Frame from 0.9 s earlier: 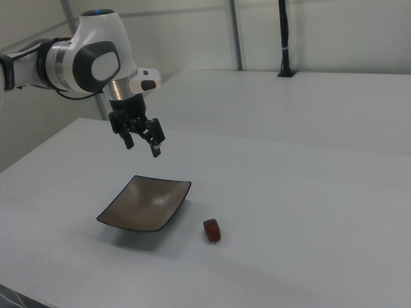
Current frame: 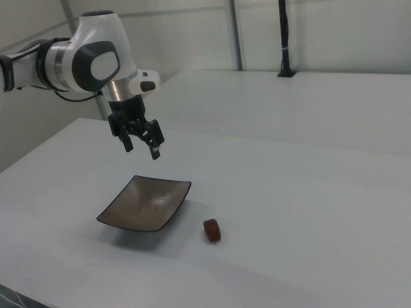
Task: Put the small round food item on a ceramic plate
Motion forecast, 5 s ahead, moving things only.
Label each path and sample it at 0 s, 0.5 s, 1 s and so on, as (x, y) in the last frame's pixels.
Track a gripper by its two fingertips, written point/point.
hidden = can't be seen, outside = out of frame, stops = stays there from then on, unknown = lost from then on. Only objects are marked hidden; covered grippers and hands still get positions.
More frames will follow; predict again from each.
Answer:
small reddish-brown food item: (212, 230) (212, 230) (212, 230) (212, 230) (212, 230) (213, 231) (213, 231) (201, 226) (179, 216) (156, 207) (148, 202)
gripper: (156, 158)/(131, 151) (157, 157)/(132, 151) (175, 158)/(144, 157) (189, 173)/(156, 174) (205, 194)/(173, 198) (222, 212)/(191, 218) (227, 231)/(203, 236) (220, 232)/(213, 233) (202, 203)/(197, 203) (164, 192)/(157, 190) (165, 191)/(140, 185)

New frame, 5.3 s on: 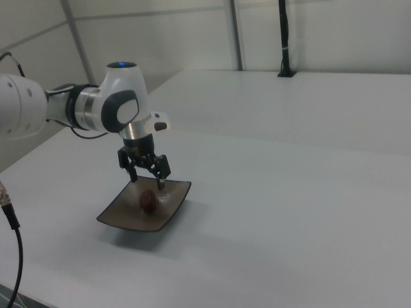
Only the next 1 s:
gripper: (161, 187)/(136, 181) (148, 151)/(126, 143) (146, 146)/(123, 138)

